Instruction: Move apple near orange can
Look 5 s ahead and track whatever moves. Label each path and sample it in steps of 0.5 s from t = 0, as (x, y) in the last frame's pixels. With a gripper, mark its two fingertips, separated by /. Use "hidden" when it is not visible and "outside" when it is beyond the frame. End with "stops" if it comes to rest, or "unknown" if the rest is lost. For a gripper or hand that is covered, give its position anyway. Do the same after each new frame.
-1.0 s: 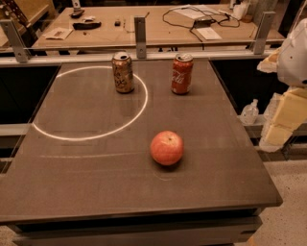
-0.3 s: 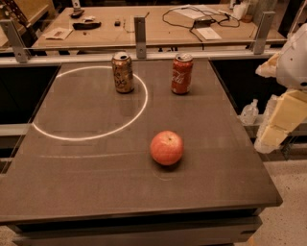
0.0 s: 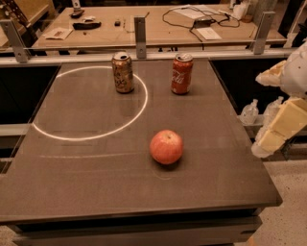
red apple: (167, 148) (167, 148) (167, 148) (167, 148) (167, 148) (167, 148) (167, 148) (167, 148) (167, 148) (165, 144) (164, 137)
robot gripper: (256, 152)/(257, 79) (240, 161)/(244, 90) (215, 172)/(221, 105) (211, 174)/(219, 107) (195, 179)/(207, 114) (180, 184)/(194, 121) (167, 186)/(182, 125) (163, 181)/(182, 123) (160, 177)/(181, 123) (161, 168)/(180, 123) (163, 158)/(177, 125)

